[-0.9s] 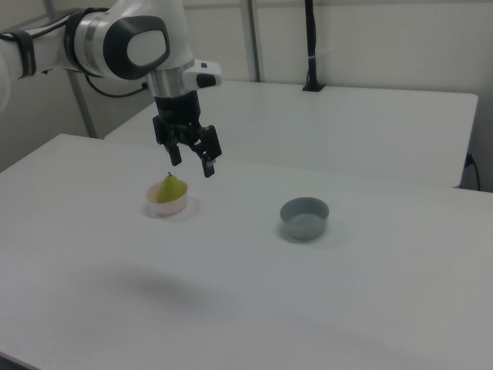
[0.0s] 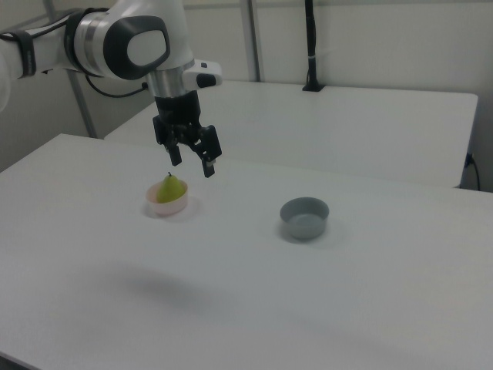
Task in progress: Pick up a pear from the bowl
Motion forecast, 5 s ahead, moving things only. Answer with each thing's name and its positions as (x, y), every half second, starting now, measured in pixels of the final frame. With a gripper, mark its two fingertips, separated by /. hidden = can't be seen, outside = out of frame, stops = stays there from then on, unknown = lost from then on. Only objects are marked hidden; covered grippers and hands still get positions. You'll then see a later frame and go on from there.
green pear: (170, 190) (170, 190) (170, 190) (170, 190) (170, 190) (170, 191) (170, 191) (167, 190) (165, 190) (164, 157) (163, 133)
gripper: (210, 175)/(180, 165) (203, 172)/(173, 163) (179, 156)/(150, 149) (161, 158)/(138, 148) (172, 171)/(150, 162) (175, 187)/(154, 180) (178, 197)/(156, 190) (176, 199)/(156, 194) (173, 197)/(155, 193) (170, 149)/(151, 143) (176, 139)/(155, 134)

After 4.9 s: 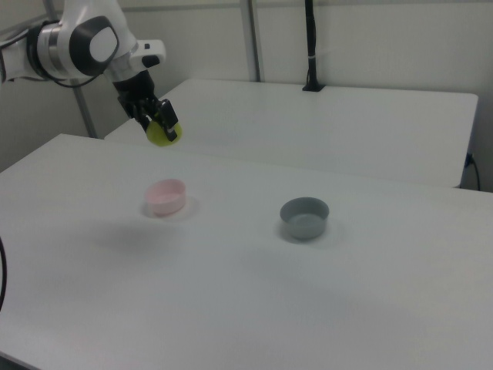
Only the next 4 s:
green pear: (163, 129) (168, 147) (171, 172) (174, 203) (179, 231) (183, 243) (187, 252) (190, 259) (193, 260)
gripper: (173, 139)/(152, 133) (187, 154)/(160, 150) (181, 178)/(154, 174) (187, 214)/(160, 211) (193, 242)/(167, 239) (196, 260)/(169, 259) (198, 264)/(170, 262) (206, 250)/(173, 248) (203, 199)/(171, 195)

